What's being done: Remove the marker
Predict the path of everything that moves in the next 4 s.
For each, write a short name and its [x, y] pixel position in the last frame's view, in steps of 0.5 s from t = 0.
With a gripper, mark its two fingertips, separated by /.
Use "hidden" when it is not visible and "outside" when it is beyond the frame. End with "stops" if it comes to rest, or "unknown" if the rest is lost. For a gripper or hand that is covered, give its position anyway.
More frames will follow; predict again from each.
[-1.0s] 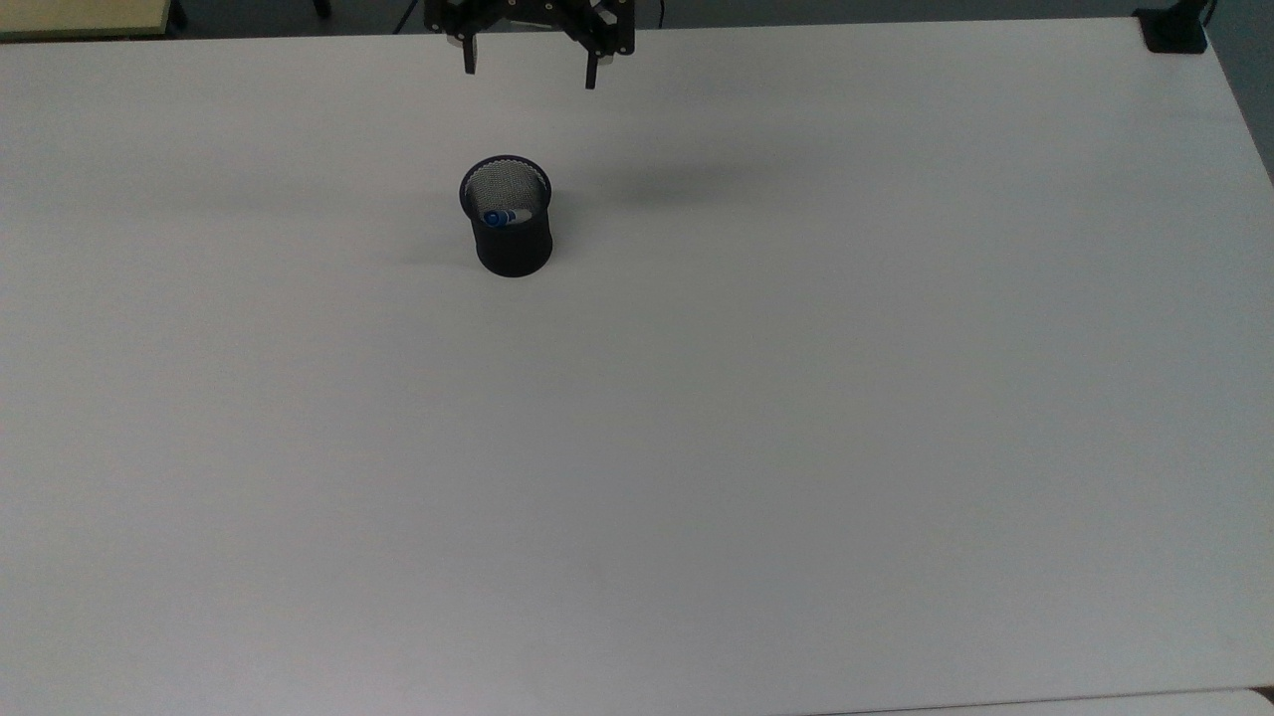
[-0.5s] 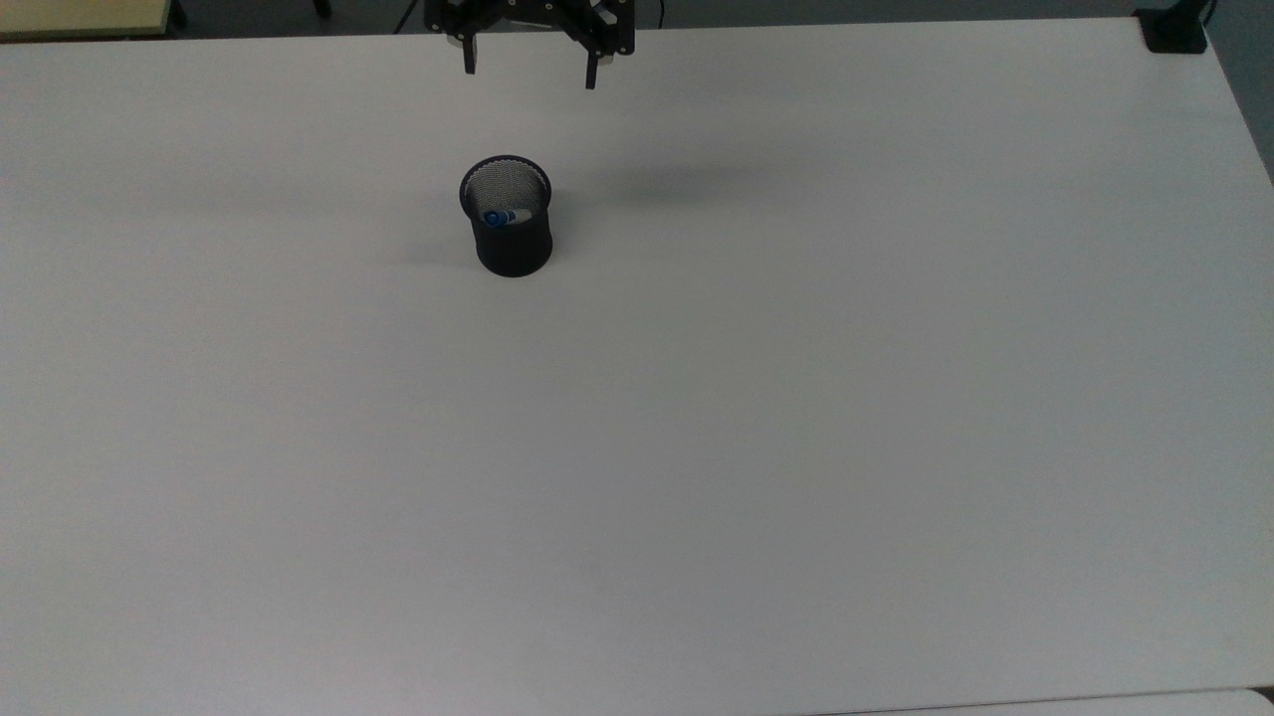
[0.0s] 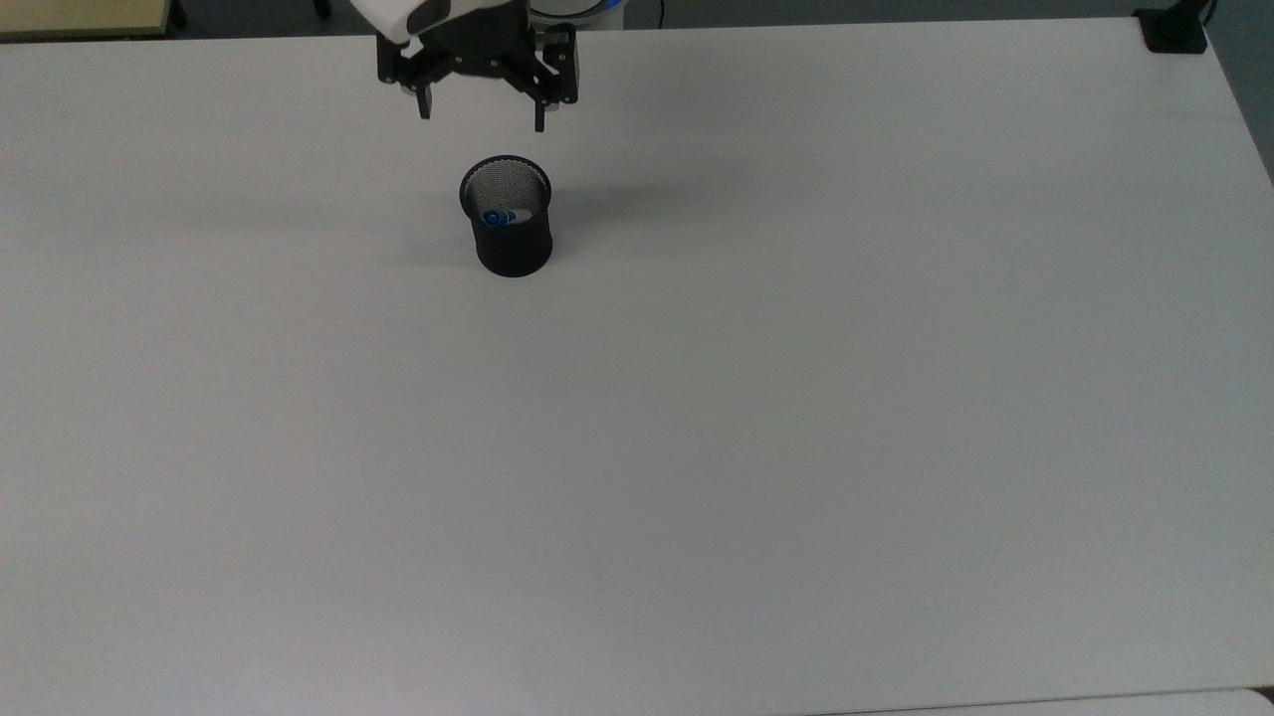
blue and white marker: [508, 219] [508, 219] [502, 212] [486, 194] [516, 172] [604, 167] hidden [641, 241] [642, 241]
black mesh pen cup: [508, 215] [508, 215] [503, 213] [490, 207] stops
gripper: [433, 110]/[536, 123] [446, 196]/[516, 195] [478, 227]/[500, 226] [467, 210]/[487, 210] [447, 146]/[469, 146] [585, 158]/[606, 159] [641, 240]/[660, 242] [614, 255]/[676, 263] [551, 138]/[655, 153]

